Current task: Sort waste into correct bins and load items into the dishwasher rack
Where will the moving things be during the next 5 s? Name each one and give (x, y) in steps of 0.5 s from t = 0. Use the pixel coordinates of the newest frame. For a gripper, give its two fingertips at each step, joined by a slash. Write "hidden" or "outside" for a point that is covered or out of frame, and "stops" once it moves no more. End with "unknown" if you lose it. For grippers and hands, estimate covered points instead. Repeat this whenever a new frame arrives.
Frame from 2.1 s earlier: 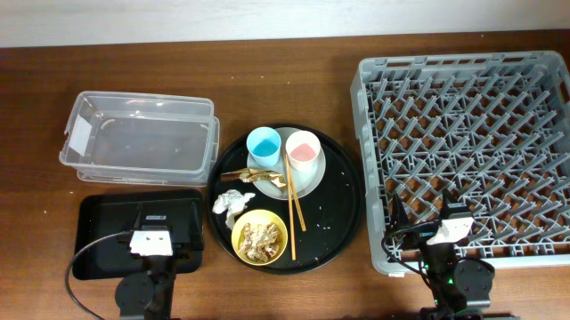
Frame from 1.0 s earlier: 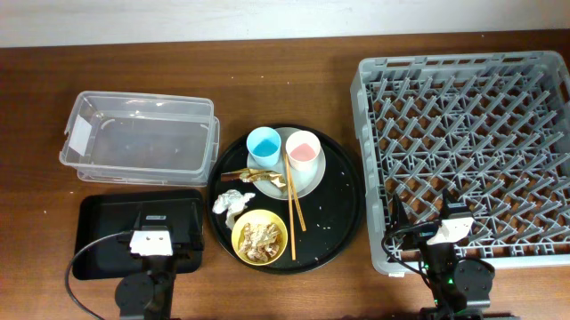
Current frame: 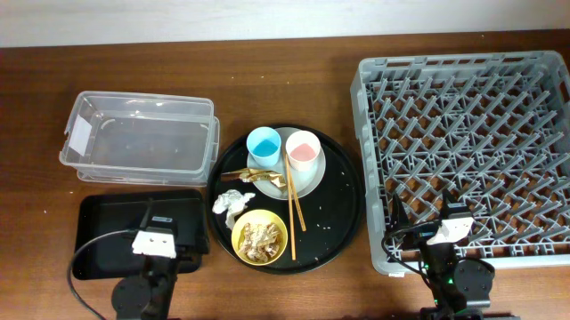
robot's left gripper: (152, 200)/(201, 206) (133, 162)/(192, 175) (168, 194)/(199, 192) (209, 209)/(229, 204) (233, 214)/(253, 211) (226, 212)/(247, 208) (224, 211)/(245, 207) (221, 205)/(242, 201) (233, 203)/(233, 203) (211, 159)/(211, 159) (156, 158)/(176, 149)

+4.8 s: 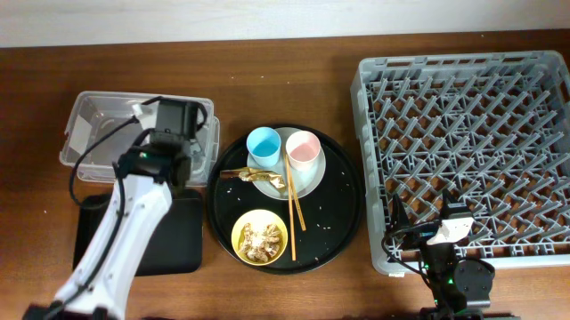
gold foil wrapper: (255, 177) (255, 177) (255, 177) (255, 177) (255, 177) (249, 182) (248, 183) (222, 172) (162, 163) (159, 167) (157, 150)
robot's left gripper: (168, 147)/(168, 147) (152, 157)/(191, 143) (214, 172)/(239, 161) (226, 193)/(242, 175) (230, 188)/(243, 171) (230, 181)/(239, 168) (242, 171)/(242, 171) (226, 156)/(226, 156) (135, 153)/(135, 153) (142, 159)/(142, 159) (131, 129)/(131, 129)

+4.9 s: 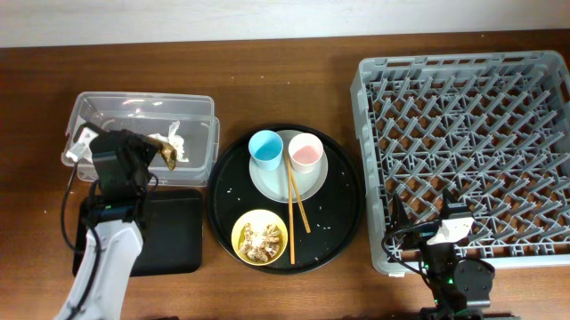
gold foil wrapper: (155, 149) (163, 154) (158, 163) stops
yellow bowl: (259, 237) (259, 237) (259, 237) (259, 237) (259, 237) (259, 237) (259, 237) (254, 234) (246, 228) (181, 218) (153, 220)
beige food scraps and rice: (260, 241) (260, 241) (260, 241) (260, 241) (260, 241) (260, 241) hidden hidden hidden (181, 224) (151, 226)
robot's left gripper: (131, 137)/(131, 137) (128, 131)/(142, 109) (151, 136)/(184, 114) (246, 196)/(288, 196) (283, 223)/(294, 225) (282, 228)/(291, 230) (282, 235)/(291, 237) (283, 239)/(283, 239) (273, 234)/(273, 234) (206, 211)/(206, 211) (168, 202)/(168, 202)

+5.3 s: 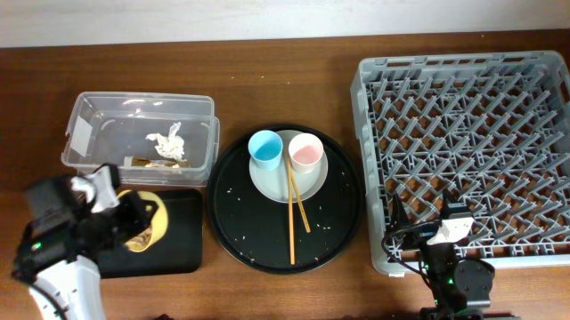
yellow bowl: (139, 220) (133, 218) (145, 216) (145, 215) (139, 212) (137, 212) (132, 213) (135, 195) (178, 195) (225, 209) (248, 229)
beige food scraps and rice: (134, 228) (128, 232) (138, 242) (146, 248) stops
robot's left gripper: (155, 206)/(155, 206) (135, 207)/(135, 207) (142, 206)/(142, 206) (139, 205)/(139, 205) (132, 205)/(132, 205) (131, 205)/(131, 205) (121, 206)/(121, 206) (129, 182)/(129, 182) (194, 178)/(194, 178) (251, 205)/(251, 205) (261, 220)/(273, 221)

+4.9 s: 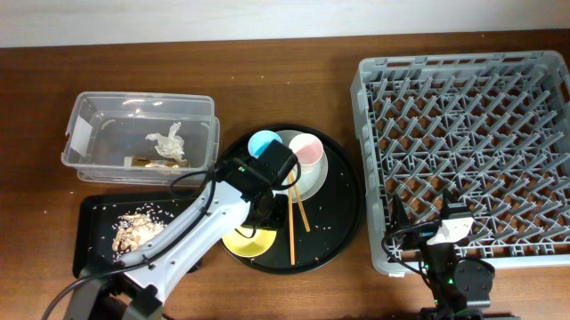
light blue cup: (266, 149) hidden (266, 149) (266, 149) hidden hidden (266, 149) (273, 147) (286, 129) (295, 141) (302, 141)
robot's left gripper: (262, 221)/(272, 222) (257, 163)/(273, 163) (252, 164)/(264, 163) (278, 183)/(290, 184) (250, 142)/(263, 140) (244, 146)/(256, 145) (249, 155)/(257, 154) (253, 149)/(253, 149) (271, 131)/(271, 131) (279, 142)/(279, 142) (285, 141)/(285, 141)
robot's right gripper: (396, 196)/(440, 191) (396, 196)/(440, 191) (396, 196)/(440, 191) (396, 196)/(440, 191) (396, 196)/(440, 191) (396, 196)/(440, 191) (396, 196)/(440, 191) (396, 196)/(440, 191) (396, 196)/(440, 191) (394, 195)/(433, 192) (390, 194)/(424, 191)

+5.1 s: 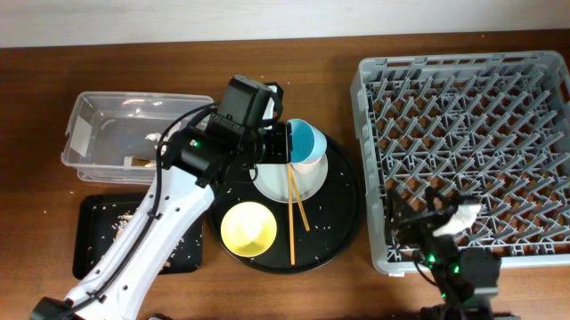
light blue cup: (303, 141) (308, 143) (300, 127) (309, 134) (319, 142) (325, 146) (328, 148) (326, 143) (330, 136) (347, 117) (373, 106)
robot's left gripper: (286, 140)/(286, 140) (289, 142)/(289, 142) (281, 123)/(281, 123) (300, 126)/(300, 126) (317, 135)/(317, 135) (319, 136)/(319, 136) (323, 139)/(323, 139) (322, 138)/(322, 138) (324, 137)/(324, 137) (307, 112)/(310, 114) (282, 122)/(286, 122)
robot's right gripper: (391, 189)/(425, 188) (375, 172)/(410, 184) (370, 154)/(407, 154) (364, 156)/(383, 129) (348, 175)/(353, 140) (337, 177)/(342, 143) (337, 172)/(341, 144) (337, 164)/(340, 142) (342, 157)/(344, 136) (354, 135)/(362, 117) (393, 123)/(414, 119)

